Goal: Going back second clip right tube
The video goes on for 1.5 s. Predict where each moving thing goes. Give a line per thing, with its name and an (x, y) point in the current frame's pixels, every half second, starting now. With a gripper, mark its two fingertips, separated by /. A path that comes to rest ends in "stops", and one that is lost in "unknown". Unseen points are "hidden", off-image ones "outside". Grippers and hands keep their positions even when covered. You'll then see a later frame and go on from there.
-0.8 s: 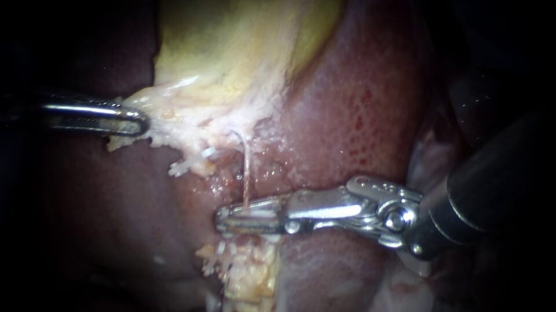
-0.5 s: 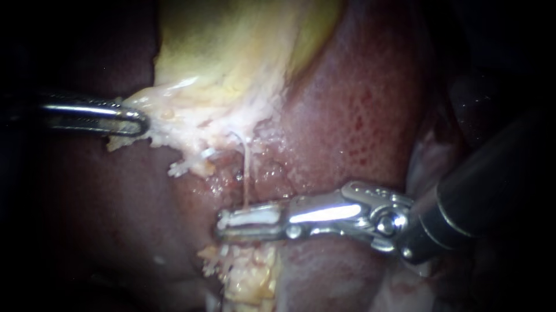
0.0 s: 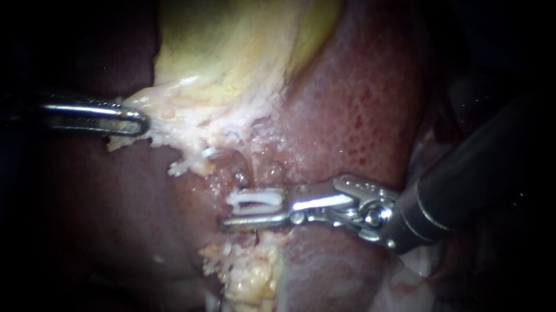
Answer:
right gripper: (235, 193)/(221, 224) (258, 178)/(234, 210) (294, 164)/(282, 207) (322, 153)/(321, 205)

